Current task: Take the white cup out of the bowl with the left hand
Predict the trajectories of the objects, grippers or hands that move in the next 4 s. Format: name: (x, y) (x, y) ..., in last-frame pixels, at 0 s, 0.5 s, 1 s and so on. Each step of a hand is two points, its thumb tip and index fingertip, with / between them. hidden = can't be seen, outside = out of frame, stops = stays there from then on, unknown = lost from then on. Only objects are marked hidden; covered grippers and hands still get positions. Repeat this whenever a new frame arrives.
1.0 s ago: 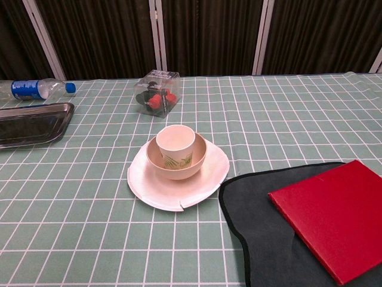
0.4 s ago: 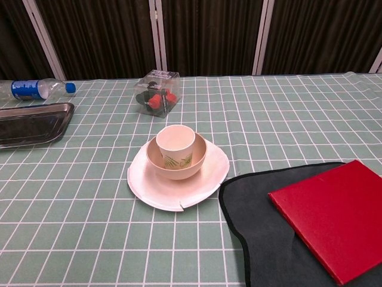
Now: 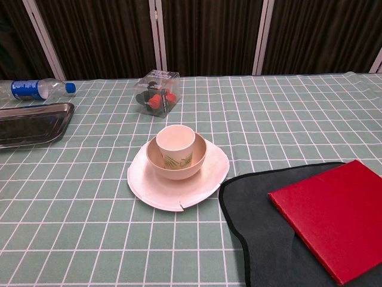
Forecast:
white paper cup with leaf print: (176, 148) (176, 148) (176, 148) (182, 141) (162, 102) (94, 109) (56, 146) (52, 154) (53, 154)
left robot hand: outside (113, 132)/(127, 103) (150, 145)/(161, 124) (169, 148)/(173, 139) (150, 122)/(152, 117) (81, 128)/(83, 123) (43, 162)/(44, 157) (34, 165)/(51, 144) outside

